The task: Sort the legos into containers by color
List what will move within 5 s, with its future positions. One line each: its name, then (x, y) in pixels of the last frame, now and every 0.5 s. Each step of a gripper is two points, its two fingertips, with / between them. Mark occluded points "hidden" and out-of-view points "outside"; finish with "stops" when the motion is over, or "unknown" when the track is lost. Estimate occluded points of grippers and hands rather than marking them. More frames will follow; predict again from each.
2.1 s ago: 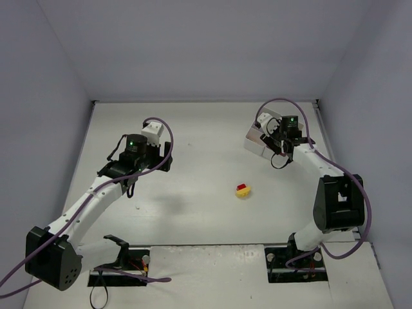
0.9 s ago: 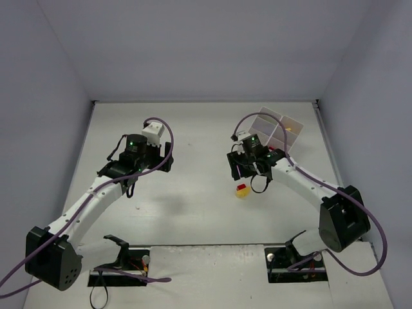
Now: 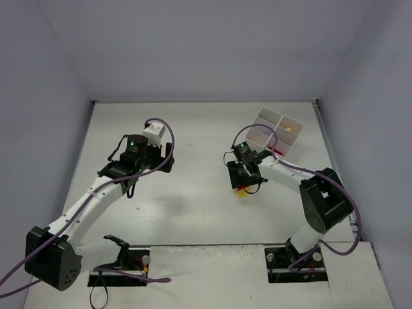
red lego brick: (241, 187) (240, 189) hidden (211, 137) (207, 132) (207, 130) (206, 129) (206, 128) (206, 131) (206, 138) (207, 146)
yellow lego brick: (243, 192) (238, 187) (222, 156) (209, 144) (204, 138) (204, 137) (204, 137) (203, 136) (203, 138) (203, 145) (205, 153)
robot's left gripper: (154, 154)/(173, 160) (154, 154)/(173, 160) (172, 157)/(188, 154) (190, 143)/(196, 136) (197, 140)/(201, 131) (197, 140)/(201, 132) (194, 144)/(199, 133) (195, 143)/(199, 133) (198, 142)/(201, 134) (198, 149)/(200, 143) (202, 153)/(203, 149)
robot's right gripper: (234, 188)/(244, 186) (235, 187)/(242, 186) (218, 146)/(225, 144) (206, 135)/(213, 132) (203, 132)/(210, 128) (202, 133)/(209, 129) (202, 129)/(209, 126) (201, 130)/(208, 126) (201, 130)/(208, 126) (202, 142)/(208, 139) (204, 146)/(210, 143)

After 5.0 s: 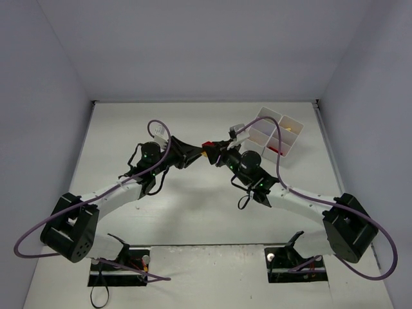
red lego brick: (208, 145) (199, 146) (206, 150) hidden hidden hidden (272, 149) (272, 149) (272, 149) hidden hidden
yellow lego brick: (205, 153) hidden (201, 163) (198, 166) (195, 166) (194, 166) (193, 165) (194, 163) (198, 158) (203, 153) (208, 151)
robot's left gripper: (202, 153)/(203, 149) (203, 154)/(204, 152) (197, 167)/(199, 165) (190, 162)/(193, 161) (187, 164)/(189, 163) (186, 164)/(189, 163) (186, 163)/(188, 162) (186, 163)/(189, 163) (189, 154)/(192, 155) (196, 147)/(198, 150) (200, 146)/(202, 149)
robot's right gripper: (204, 146)/(210, 143) (196, 146)/(202, 143) (228, 145)/(236, 144) (277, 142)/(284, 144) (275, 144)/(282, 146) (275, 146)/(282, 148) (275, 143)/(282, 147) (274, 140)/(284, 144) (235, 138)/(244, 137) (212, 153)/(217, 145) (209, 156)/(212, 148)

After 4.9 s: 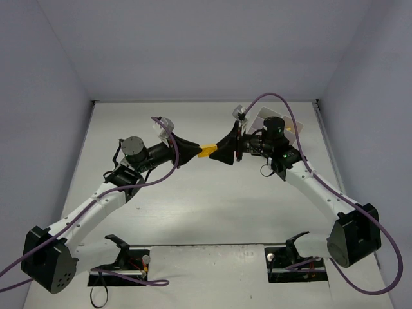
yellow lego brick: (207, 151) (208, 154) (240, 138) (272, 128) hidden (283, 124) hidden (283, 125) stops
robot's left gripper: (199, 146)/(201, 148) (201, 146)/(204, 151) (182, 144)/(197, 152) (163, 154)/(182, 160) (160, 156)/(179, 162) (161, 156)/(180, 162) (162, 156)/(181, 162) (159, 153)/(178, 159) (142, 144)/(165, 148) (130, 150)/(153, 150) (125, 157)/(151, 155)
robot's right gripper: (209, 156)/(213, 148) (210, 154)/(211, 150) (242, 138)/(245, 135) (278, 127)/(282, 123) (286, 126)/(290, 122) (289, 123)/(292, 119) (286, 127)/(294, 119) (285, 119)/(298, 111) (295, 120)/(326, 121) (302, 139)/(333, 144) (297, 147)/(326, 154)

